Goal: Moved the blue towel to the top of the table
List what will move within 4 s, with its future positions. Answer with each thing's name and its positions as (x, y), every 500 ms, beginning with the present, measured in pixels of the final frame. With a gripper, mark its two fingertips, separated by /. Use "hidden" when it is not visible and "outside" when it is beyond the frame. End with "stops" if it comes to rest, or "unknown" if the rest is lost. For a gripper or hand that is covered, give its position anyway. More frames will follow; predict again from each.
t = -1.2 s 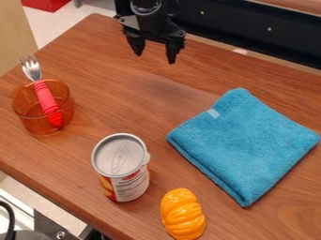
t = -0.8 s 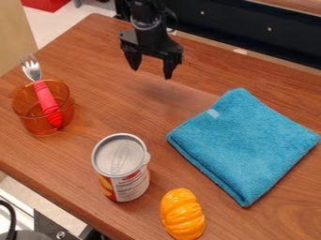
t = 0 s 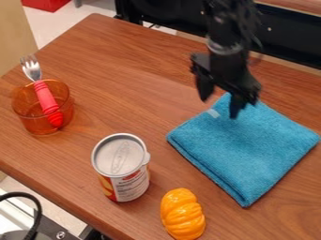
blue towel: (243, 144) (243, 142) (239, 134) (236, 125) (210, 108) (182, 92) (170, 85) (166, 88) (165, 89)
black robot gripper: (204, 101)/(233, 119) (237, 128)/(248, 136) (234, 127)/(243, 132) (232, 125)/(237, 127) (205, 109)/(210, 111) (178, 93)/(183, 95) (166, 86)/(171, 88) (156, 87)/(166, 91) (144, 61)/(174, 68)

